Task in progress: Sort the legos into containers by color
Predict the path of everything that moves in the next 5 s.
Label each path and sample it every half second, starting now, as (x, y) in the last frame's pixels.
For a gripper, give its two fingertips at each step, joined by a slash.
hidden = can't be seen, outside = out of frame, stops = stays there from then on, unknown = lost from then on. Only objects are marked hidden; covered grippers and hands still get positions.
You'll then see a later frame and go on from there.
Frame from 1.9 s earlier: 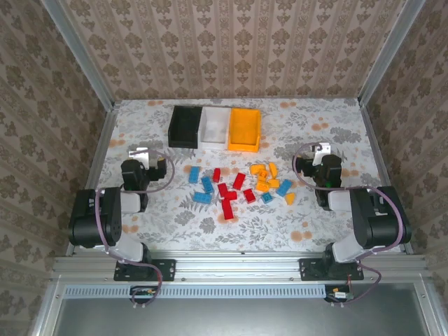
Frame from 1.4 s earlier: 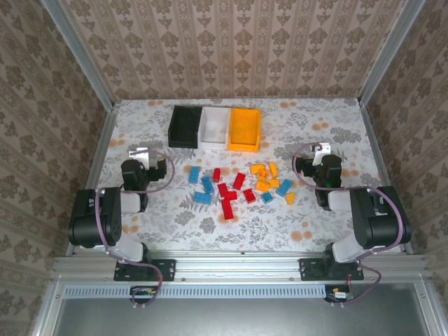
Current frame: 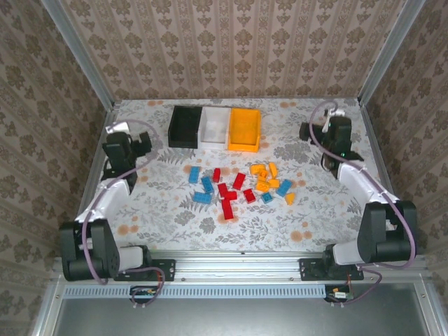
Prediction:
curved orange lego: (273, 169) hidden hidden (274, 169) (277, 170) (276, 153) (257, 135) (244, 134) (240, 138) stops
robot's left gripper: (116, 142)/(141, 135) (152, 157)/(176, 154) (167, 164)/(191, 163) (167, 166)/(191, 165) (168, 168)/(191, 166) (180, 167)/(201, 167) (204, 174)/(224, 179) (204, 180)/(225, 185) (205, 184)/(225, 187) (205, 181)/(225, 185) (219, 190)/(238, 198)
robot's right gripper: (306, 126)/(330, 130) (281, 172)/(303, 174) (274, 176)/(287, 176) (270, 167)/(280, 167) (274, 169)/(280, 169) (279, 156)/(284, 156) (254, 126)/(259, 127) (241, 132)/(246, 132) (239, 133)/(248, 134) (257, 140)/(271, 141) (282, 194)/(300, 196)

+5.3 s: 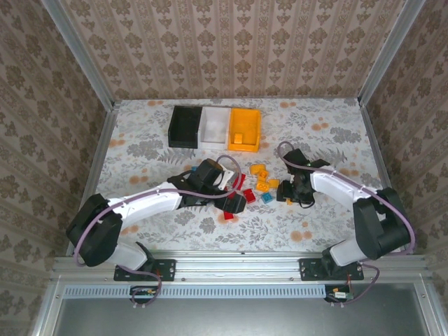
orange wedge lego: (290, 199) (290, 197) (291, 195) hidden hidden (246, 133) (246, 137) (249, 140) stops
robot's left gripper: (224, 196)/(243, 205) (224, 196)/(243, 205) (222, 191)/(241, 198) (201, 173)/(221, 178) (192, 177)/(211, 179) (190, 179)/(210, 180) (190, 180)/(209, 181) (192, 183)/(212, 185) (218, 198)/(237, 205) stops
robot's right gripper: (282, 199)/(297, 201) (286, 198)/(294, 199) (287, 183)/(294, 184) (264, 147)/(271, 148) (241, 130)/(247, 131) (239, 131)/(247, 132) (238, 131)/(249, 132) (264, 146)/(282, 147) (277, 180)/(295, 183) (283, 179)/(298, 183) (284, 183)/(296, 187)

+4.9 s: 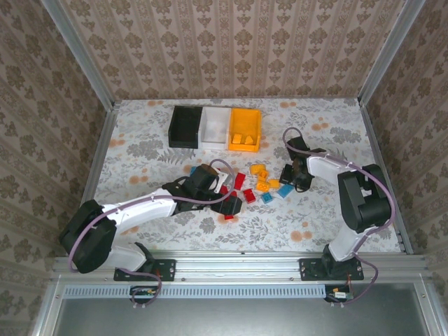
long blue lego: (286, 190) (286, 192) (288, 190) (253, 143) (225, 127) (210, 132) (216, 141) stops
long blue lego: (194, 175) (194, 175) hidden hidden hidden (194, 175) hidden (194, 175) (197, 157) (200, 139) (205, 126)
robot's left gripper: (219, 198)/(239, 205) (220, 197)/(239, 205) (217, 194)/(236, 201) (192, 177)/(211, 176) (178, 183)/(196, 176) (173, 191)/(190, 183) (179, 178)/(197, 176) (185, 174)/(200, 174) (189, 173)/(198, 174) (192, 169)/(197, 169) (205, 116)/(210, 117)
robot's right gripper: (284, 182)/(297, 186) (282, 188)/(296, 192) (285, 188)/(292, 190) (253, 130)/(259, 131) (213, 120)/(219, 121) (207, 121)/(218, 123) (225, 129)/(237, 130) (259, 181)/(271, 181) (261, 186)/(275, 187) (262, 188)/(278, 188) (265, 194)/(282, 194)

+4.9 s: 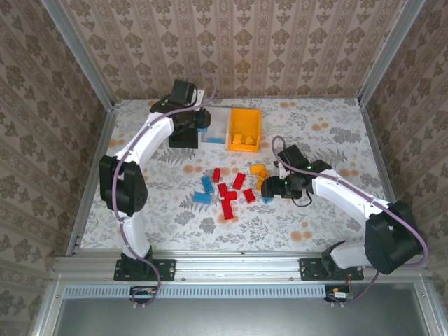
long blue lego: (203, 125) (211, 130) (222, 132) stops
robot's left gripper: (202, 121)/(207, 121) (212, 122)/(216, 122) (210, 125)/(222, 126) (201, 124)/(215, 125) (189, 147)/(203, 147) (184, 164)/(198, 163) (184, 179)/(199, 177) (182, 186)/(197, 184) (182, 190)/(197, 187) stops
robot's right gripper: (265, 193)/(281, 194) (265, 194)/(282, 195) (265, 197)/(281, 198) (260, 200)/(275, 199) (262, 199)/(273, 197) (263, 196)/(271, 195) (233, 150)/(240, 150) (213, 131)/(219, 130) (203, 125)/(209, 124) (204, 131)/(213, 129) (205, 129)/(217, 126)

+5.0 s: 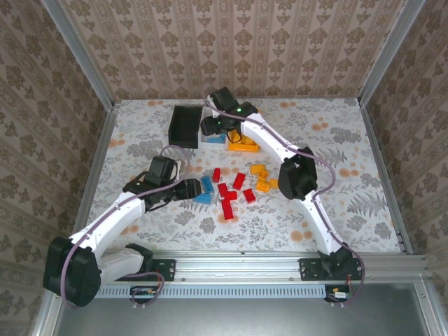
narrow red lego: (216, 175) (216, 175) (216, 175) (217, 175) (215, 167) (204, 147) (189, 128) (183, 125) (186, 132) stops
robot's left gripper: (182, 191)/(198, 188) (175, 185)/(191, 182) (169, 187)/(185, 183) (167, 190)/(182, 185) (167, 190)/(182, 185) (165, 186)/(180, 181) (163, 182)/(177, 175) (163, 181)/(176, 175) (163, 183)/(176, 176) (179, 184)/(195, 182) (223, 173)/(238, 177)
robot's right gripper: (205, 129)/(217, 127) (213, 169)/(226, 166) (210, 174)/(224, 173) (213, 170)/(221, 170) (217, 171)/(222, 171) (201, 138)/(205, 139) (186, 121)/(190, 122) (184, 112)/(195, 113) (188, 112)/(200, 113) (232, 131)/(248, 132) (269, 185)/(285, 187)

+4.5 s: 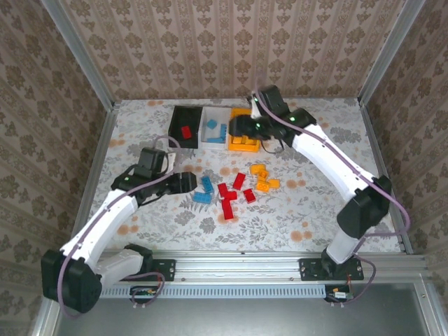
rectangular red lego: (239, 181) (239, 181) (239, 181) (231, 174) (219, 162) (207, 150) (195, 139) (187, 133) (193, 135) stops
robot's left gripper: (179, 184)/(194, 182) (222, 173)/(237, 178) (230, 177)/(243, 183) (231, 178)/(244, 184) (233, 179)/(239, 182) (215, 159)/(221, 160) (183, 126)/(190, 126) (182, 128)/(191, 129) (179, 127)/(192, 128) (166, 138)/(183, 137) (171, 170)/(187, 168)
robot's right gripper: (231, 129)/(247, 131) (269, 184)/(285, 187) (274, 195)/(290, 199) (274, 196)/(289, 199) (274, 195)/(290, 199) (273, 193)/(289, 197) (265, 193)/(280, 196) (259, 198)/(274, 202) (249, 198)/(264, 198) (243, 201)/(258, 198) (244, 200)/(258, 196)

